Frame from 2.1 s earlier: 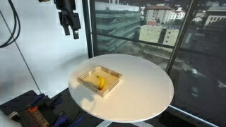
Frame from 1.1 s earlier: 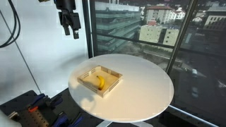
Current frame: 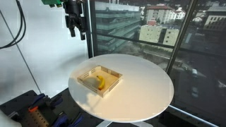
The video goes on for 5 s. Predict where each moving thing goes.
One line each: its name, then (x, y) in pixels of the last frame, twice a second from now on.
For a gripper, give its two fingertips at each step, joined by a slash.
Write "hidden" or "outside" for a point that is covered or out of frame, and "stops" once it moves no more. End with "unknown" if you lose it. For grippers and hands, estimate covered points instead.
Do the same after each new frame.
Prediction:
gripper: (83, 41)/(74, 38) (89, 40)/(79, 38) (97, 41)/(85, 39) (101, 44)/(89, 42) (103, 43)/(91, 42) (106, 43)/(94, 43) (109, 46)/(97, 46) (111, 54)/(100, 53) (114, 60)/(103, 59) (112, 61)/(102, 60) (112, 61)/(102, 60)

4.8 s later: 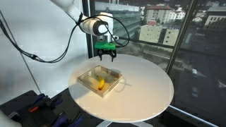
gripper: (112, 61)/(102, 60) (112, 61)/(102, 60) (110, 60)/(100, 59) (109, 60)/(99, 60) (109, 63)/(99, 63) (109, 65)/(99, 65) (109, 68)/(99, 69) (108, 71)/(98, 72) (108, 74)/(98, 75) (107, 77)/(98, 78) (108, 77)/(98, 79)

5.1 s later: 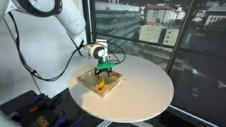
gripper: (108, 77)/(99, 78) (110, 76)/(101, 77) (110, 75)/(101, 77) (111, 74)/(102, 76) (111, 72)/(102, 74) (109, 73)/(100, 74) (108, 73)/(98, 75) stops

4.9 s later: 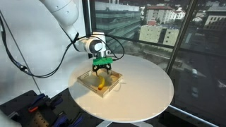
gripper: (108, 74)/(97, 75) (107, 74)/(97, 75) (107, 72)/(97, 73) (107, 73)/(98, 74) (107, 74)/(98, 76) (107, 75)/(98, 77) (107, 76)/(98, 78) (108, 77)/(99, 78) (108, 77)/(99, 79) (107, 79)/(100, 80) (106, 79)/(102, 80)

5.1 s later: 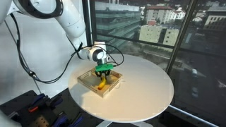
yellow banana: (103, 82) (102, 81) (101, 79) (100, 77) (99, 73) (98, 69) (97, 67) (96, 65) (94, 62) (92, 60) (92, 59)
gripper: (106, 79)/(102, 80) (105, 78)/(101, 79) (104, 76)/(100, 76) (103, 74)/(99, 74) (102, 70)/(98, 71) (103, 66)/(99, 67) (103, 65)/(99, 65) (102, 63)/(98, 63) (101, 60)/(97, 60) (99, 58)/(95, 57) (100, 57)/(96, 56)

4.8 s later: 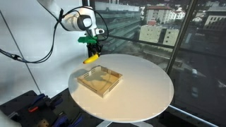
yellow banana: (91, 59) (93, 60) (95, 61) (96, 63) (97, 65) (97, 65) (97, 65) (98, 65) (101, 65) (106, 65) (111, 66)
gripper: (99, 56)/(95, 56) (101, 58)/(97, 57) (101, 61)/(97, 60) (102, 62)/(99, 61) (105, 64)/(101, 63) (105, 64)/(101, 63) (105, 64)/(101, 63) (105, 65)/(101, 63) (109, 64)/(106, 62) (115, 64)/(111, 63) (118, 65)/(114, 64)

